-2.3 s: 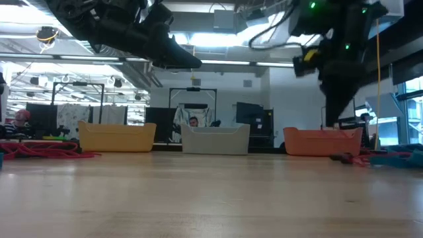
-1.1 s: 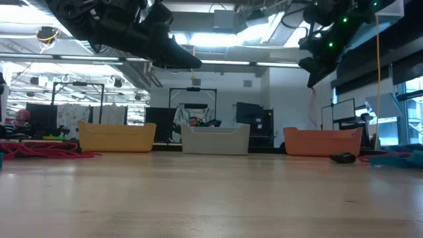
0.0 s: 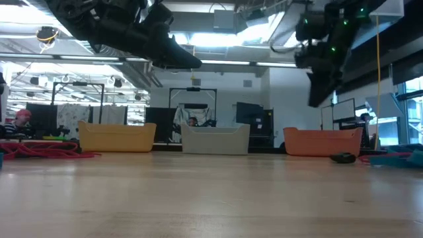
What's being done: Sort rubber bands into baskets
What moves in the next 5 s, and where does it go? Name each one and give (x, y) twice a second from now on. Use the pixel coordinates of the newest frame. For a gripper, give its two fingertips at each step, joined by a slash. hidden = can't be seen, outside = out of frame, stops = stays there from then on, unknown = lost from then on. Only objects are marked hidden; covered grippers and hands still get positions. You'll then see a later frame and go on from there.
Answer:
long black rubber band: (44, 151) (44, 151) (44, 151) (44, 151) (44, 151) (47, 146) (57, 133) (66, 120) (94, 97) (118, 84) (125, 100)
thin red rubber band: (48, 149) (48, 149) (48, 149) (48, 149) (48, 149) (48, 148) (50, 148) (52, 147) (80, 150) (96, 153) (96, 153)
long red rubber band: (40, 151) (40, 151) (40, 151) (40, 151) (40, 151) (40, 151) (42, 151) (44, 151) (53, 153) (58, 155) (58, 155)
robot's left gripper: (200, 65)/(201, 64) (175, 82)/(175, 80) (87, 109)/(87, 107) (62, 127)/(64, 131) (44, 137)/(43, 142) (35, 145)/(32, 150) (45, 138)/(45, 139) (78, 102)/(78, 103) (111, 88)/(111, 88) (124, 72)/(125, 72) (124, 89)/(124, 89)
robot's right gripper: (309, 104)/(314, 106) (281, 104)/(282, 106) (279, 105)/(281, 108) (273, 99)/(275, 103) stops

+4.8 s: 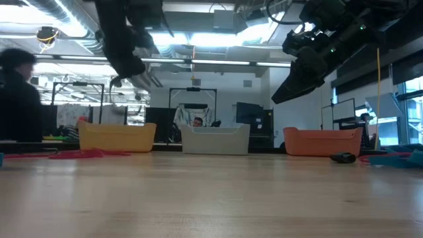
long black rubber band: (128, 87) (123, 112) hidden hidden hidden hidden hidden hidden hidden hidden hidden
small black rubber band: (61, 148) (61, 148) (61, 148) (61, 148) (61, 148) (60, 148) (59, 148) (59, 148) (83, 126) (131, 99) (151, 95)
robot's left gripper: (123, 78)/(123, 78) (123, 97)/(123, 98) (120, 99)/(122, 102) (101, 99)/(103, 101) (69, 113)/(69, 116) (49, 137)/(48, 141) (41, 150)/(40, 155) (39, 151)/(39, 152) (87, 119)/(87, 120) (137, 96)/(137, 96) (153, 92)/(153, 92)
robot's right gripper: (273, 100)/(275, 103) (273, 100)/(275, 103) (273, 100)/(275, 103) (273, 100)/(275, 103) (273, 100)/(275, 103) (273, 100)/(275, 103) (273, 100)/(275, 103) (273, 99)/(275, 103) (270, 106)/(272, 108) (265, 109)/(268, 112) (265, 109)/(268, 112)

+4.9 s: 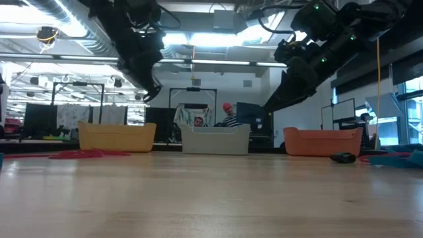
small black rubber band: (152, 94) (145, 104) (137, 120) hidden hidden hidden hidden hidden hidden hidden hidden
thin red rubber band: (96, 153) (96, 153) (96, 153) (96, 153) (96, 153) (96, 153) (96, 153) (96, 153) (109, 150) (164, 134) (197, 120)
long red rubber band: (58, 155) (58, 155) (58, 155) (58, 155) (58, 155) (58, 155) (58, 155) (58, 155) (61, 155) (73, 155) (76, 155)
robot's left gripper: (153, 92)/(153, 92) (145, 105)/(146, 105) (138, 118)/(140, 118) (128, 106)/(133, 108) (133, 106)/(136, 106) (129, 129)/(132, 130) (127, 146)/(129, 149) (124, 157)/(125, 158) (143, 147)/(143, 147) (188, 108)/(188, 108) (222, 73)/(222, 73)
robot's right gripper: (265, 109)/(268, 112) (265, 109)/(268, 112) (265, 109)/(268, 112) (265, 109)/(268, 112) (265, 109)/(268, 112) (265, 109)/(268, 112) (265, 110)/(268, 112) (265, 109)/(268, 112) (265, 109)/(268, 112) (259, 100)/(261, 104) (240, 96)/(241, 101)

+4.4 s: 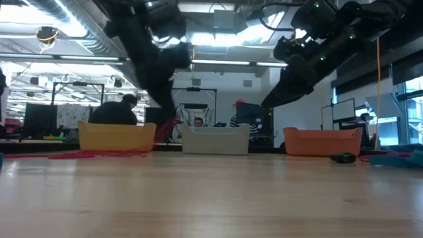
thin red rubber band: (157, 137) (190, 123) (223, 109) (233, 104) (233, 106) (254, 106) (273, 107) (288, 116) (303, 124) hidden hidden
robot's left gripper: (177, 116)/(177, 116) (219, 78)/(219, 78) (230, 64)/(230, 64) (230, 67)/(230, 66) (230, 66)/(230, 66) (215, 82)/(214, 79) (206, 99)/(205, 97) (206, 100)/(205, 98) (205, 101)/(203, 99) stops
robot's right gripper: (262, 105)/(264, 108) (245, 95)/(245, 99) (223, 93)/(223, 99) (222, 94)/(220, 99) (220, 94)/(220, 95) (233, 92)/(233, 92) (275, 84)/(275, 84) (299, 96)/(299, 96) (308, 121)/(308, 121) (314, 135)/(320, 134) (306, 120)/(316, 124)

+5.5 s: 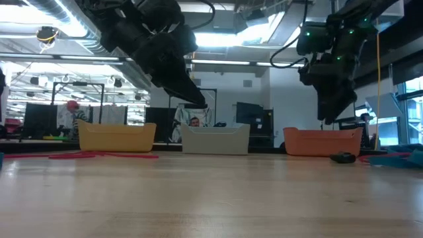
thin red rubber band: (383, 157) (383, 157) (383, 157) (381, 157) (376, 157) (370, 157) (354, 132) (317, 100) (317, 103) hidden hidden
robot's right gripper: (320, 119)/(328, 124) (343, 117)/(349, 125) (352, 133)/(359, 138) (358, 156)/(367, 159) (360, 163)/(363, 164) (357, 158)/(357, 158) (340, 119)/(340, 119) (314, 91)/(314, 91) (315, 98)/(315, 98) (320, 117)/(321, 116) (322, 122)/(328, 121)

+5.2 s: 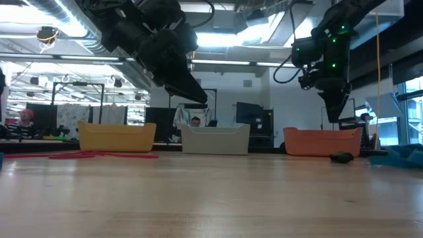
wide black rubber band: (342, 158) (342, 158) (342, 158) (340, 158) (337, 158) (317, 149) (271, 128) (241, 97) (236, 87) (235, 83) (234, 78)
robot's left gripper: (205, 101)/(205, 98) (205, 101)/(205, 98) (205, 101)/(205, 98) (206, 100)/(205, 97) (206, 100)/(205, 97) (206, 99)/(206, 96) (225, 72)/(225, 69) (227, 67)/(228, 64) (223, 78)/(227, 74) (229, 75)/(231, 69) (231, 72)/(231, 70)
robot's right gripper: (331, 122)/(335, 121) (330, 118)/(328, 119) (323, 123)/(331, 124) (335, 147)/(346, 147) (337, 162)/(347, 163) (336, 160)/(336, 160) (274, 130)/(274, 130) (246, 100)/(246, 100) (240, 89)/(240, 89) (239, 85)/(239, 85) (237, 81)/(237, 81)

